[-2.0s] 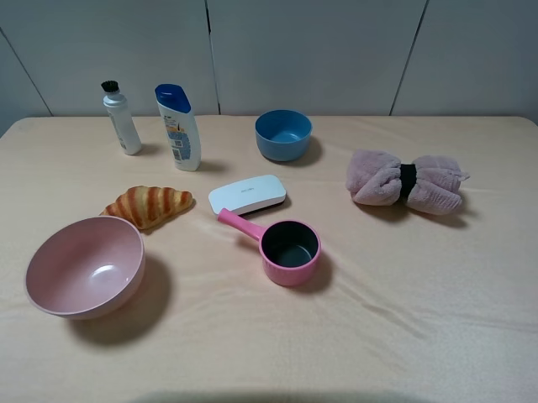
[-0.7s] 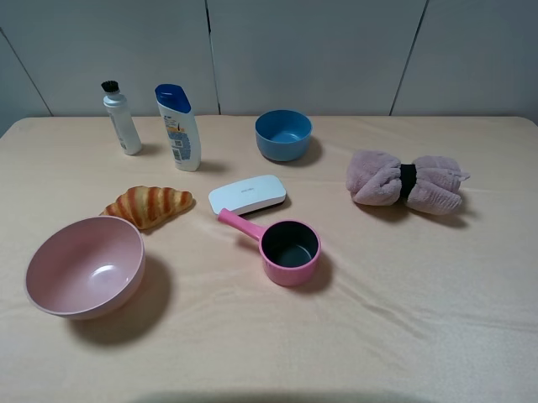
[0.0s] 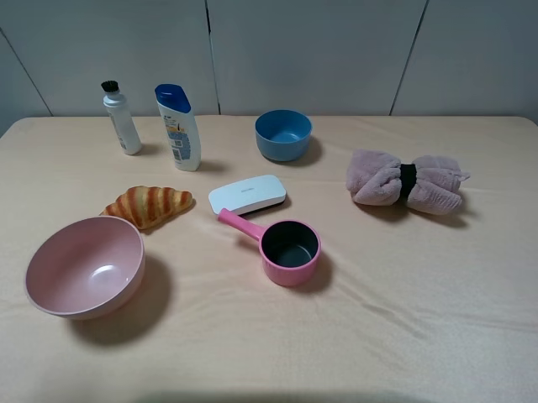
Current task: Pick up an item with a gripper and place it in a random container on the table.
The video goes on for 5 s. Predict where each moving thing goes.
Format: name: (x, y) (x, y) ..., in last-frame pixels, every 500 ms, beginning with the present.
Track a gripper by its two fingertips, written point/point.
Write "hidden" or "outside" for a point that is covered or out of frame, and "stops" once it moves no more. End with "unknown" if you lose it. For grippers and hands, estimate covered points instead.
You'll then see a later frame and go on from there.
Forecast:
black robot gripper: outside outside (39, 148)/(31, 149) (77, 167)/(69, 165) (110, 183)/(102, 177) (131, 190)/(122, 181) (148, 200)/(135, 187) (164, 214)/(148, 196) (166, 224)/(149, 203) (163, 223)/(150, 206) (161, 220)/(150, 207)

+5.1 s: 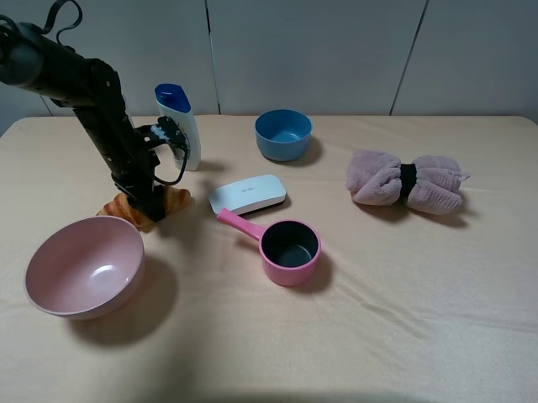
striped croissant: (145, 206) (141, 200) (136, 192) (128, 181) (115, 164) (95, 160) (90, 184) (92, 208) (86, 232) (82, 252) (83, 256)
black robot gripper: (161, 219)/(150, 207) (159, 213)/(147, 201) (154, 205)/(142, 193) (147, 194)/(135, 183) (137, 177)/(124, 167) (122, 173)/(108, 163) (124, 196)/(108, 185) (127, 219)/(110, 207) (120, 242)/(104, 229) (115, 260)/(100, 247) (115, 265)/(100, 251)

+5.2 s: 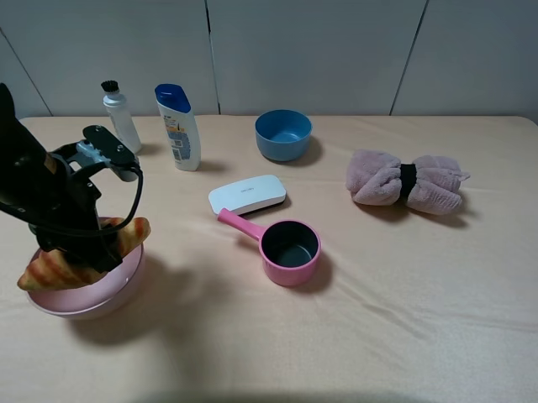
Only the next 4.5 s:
black robot gripper: (115, 267)/(100, 253) (124, 274)/(94, 254) (126, 248)/(95, 235) (97, 219)/(67, 214) outside outside outside outside outside outside

